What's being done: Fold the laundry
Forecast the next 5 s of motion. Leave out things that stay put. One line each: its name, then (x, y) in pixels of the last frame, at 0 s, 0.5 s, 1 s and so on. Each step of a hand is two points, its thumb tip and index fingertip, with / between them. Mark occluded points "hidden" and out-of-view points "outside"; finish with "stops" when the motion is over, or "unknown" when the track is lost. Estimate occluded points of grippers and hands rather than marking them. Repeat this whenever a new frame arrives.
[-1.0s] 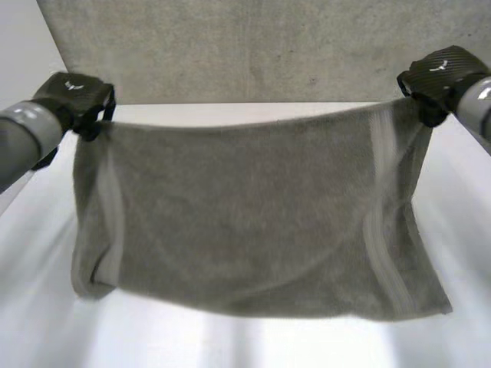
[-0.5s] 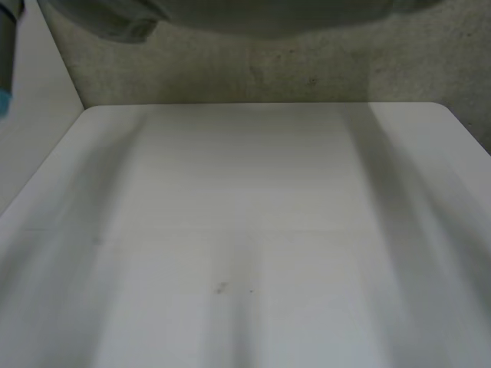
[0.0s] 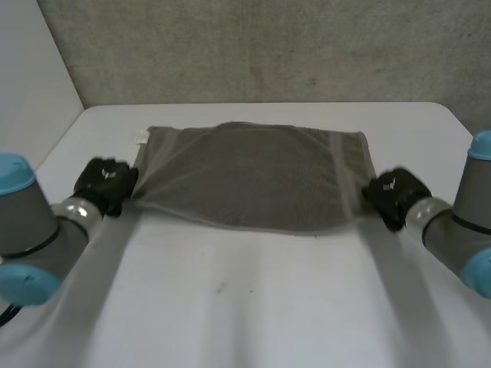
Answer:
gray towel: (253, 176) (261, 226) (258, 216) (255, 206) (255, 204) (280, 207) (311, 210) (342, 213) (323, 215) (314, 219) (290, 220)
left robot hand: (125, 205)/(134, 192) (95, 271)/(116, 245) (119, 211)/(136, 184) (143, 152)/(156, 124) (141, 172)/(150, 100) (140, 185)/(147, 105) (140, 193)/(147, 114) (140, 200)/(147, 123) (172, 211)/(186, 133) (212, 224)/(234, 145) (203, 221)/(221, 142)
right robot hand: (381, 215)/(366, 197) (454, 257)/(426, 234) (429, 197)/(411, 164) (405, 136)/(396, 94) (403, 206)/(388, 162) (400, 200)/(384, 164) (395, 166)/(381, 140) (390, 133)/(377, 117) (342, 173)/(327, 156) (368, 195)/(354, 175) (287, 229)/(273, 211)

